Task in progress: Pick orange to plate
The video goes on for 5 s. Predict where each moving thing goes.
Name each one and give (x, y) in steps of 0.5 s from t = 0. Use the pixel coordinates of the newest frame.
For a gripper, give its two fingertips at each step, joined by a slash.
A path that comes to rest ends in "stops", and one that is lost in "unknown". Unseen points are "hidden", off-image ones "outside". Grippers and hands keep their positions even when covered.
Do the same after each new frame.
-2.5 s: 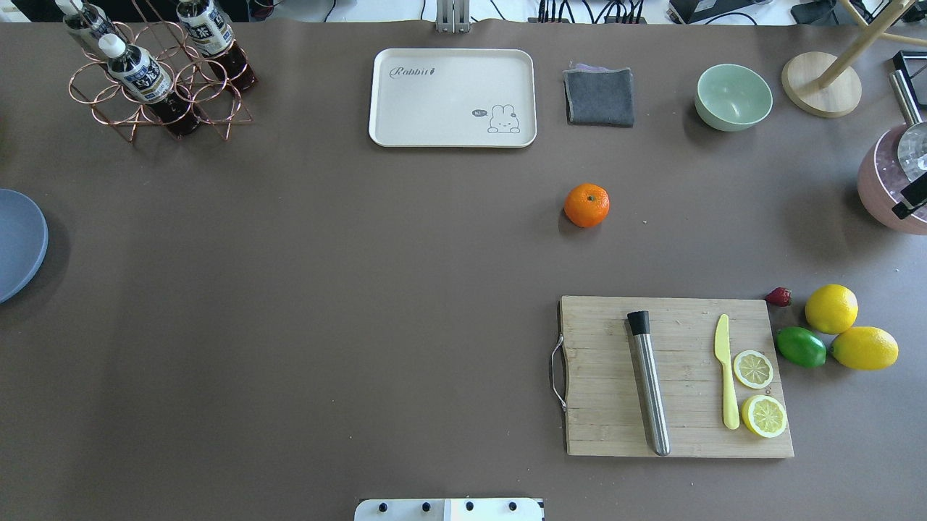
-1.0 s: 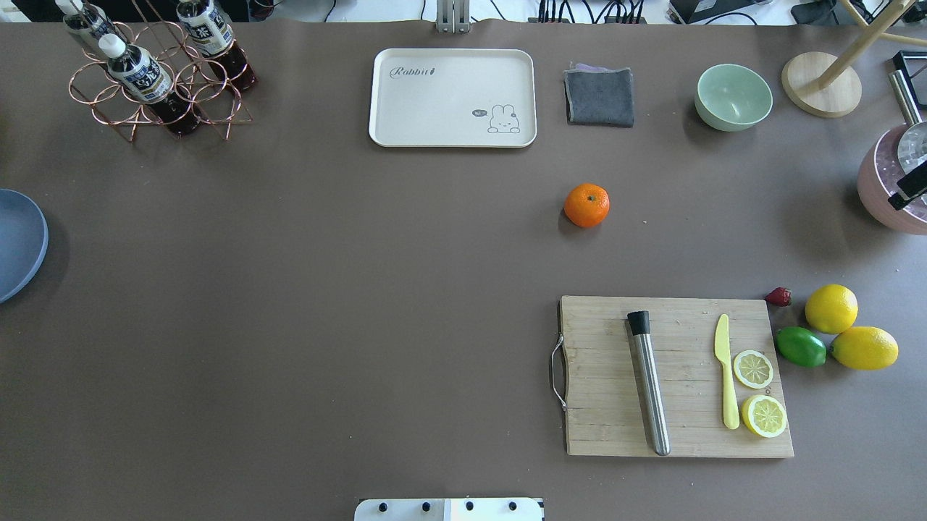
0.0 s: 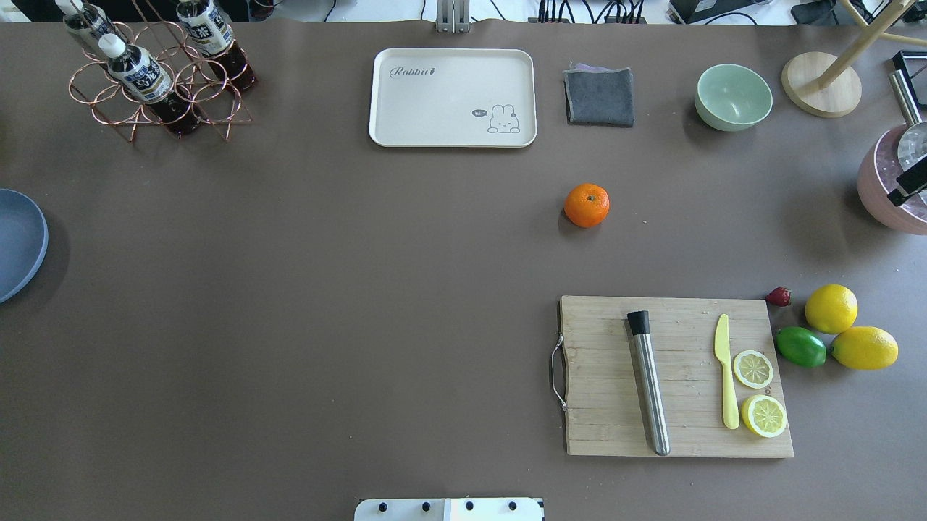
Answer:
blue plate: (0, 247) (7, 239) (52, 220) (175, 237) (298, 255) (408, 290) (452, 335) (461, 342) stops
orange: (587, 205) (587, 205) (587, 205) (587, 205) (587, 205) (587, 205) (587, 205) (585, 206) (573, 209) (561, 211) (522, 260)
robot's left gripper: outside outside outside (64, 205)/(66, 205) (233, 247)/(235, 246) (340, 306)/(342, 306) (385, 350)/(387, 349) (392, 355)/(394, 354) (375, 361)/(410, 349) (364, 334)/(403, 321) (275, 262)/(314, 252)
robot's right gripper: (891, 202)/outside (889, 199)/outside (871, 182)/(915, 164) (802, 180)/(847, 163) (684, 187)/(732, 175) (608, 192)/(657, 180) (578, 190)/(625, 178) (568, 205)/(613, 192) (566, 212)/(608, 200) (557, 200)/(596, 190) (499, 268)/(542, 257)

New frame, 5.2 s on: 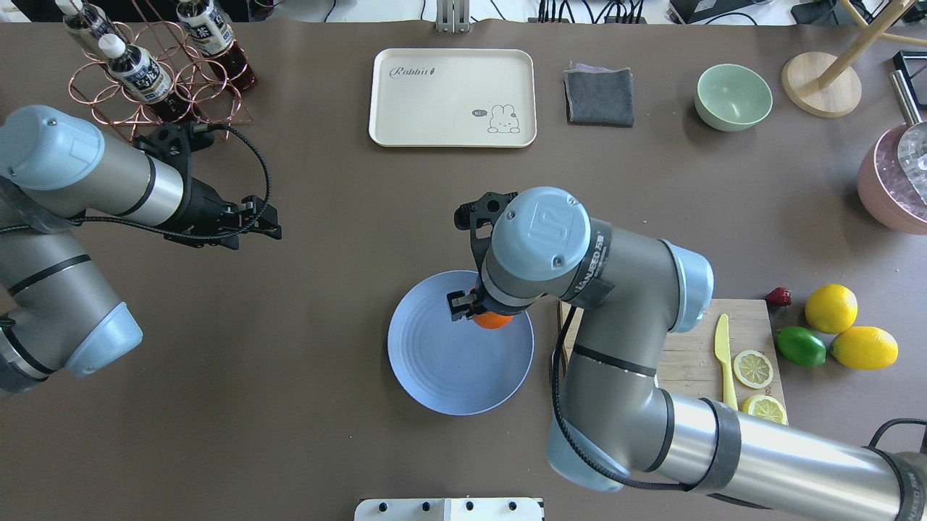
orange: (491, 304) (470, 339) (465, 341) stops
robot's left gripper: (242, 245)/(281, 236) (218, 235)/(260, 224) (216, 234)/(260, 224) (216, 234)/(261, 223) (169, 197)/(214, 187) outside/(45, 146) outside outside outside outside outside
robot's right gripper: (472, 308)/(516, 296) (450, 349)/(494, 335) (445, 350)/(487, 336) (437, 347)/(488, 331) (497, 274)/(553, 264) (675, 180)/(729, 168) (873, 152)/(926, 134) outside outside stops

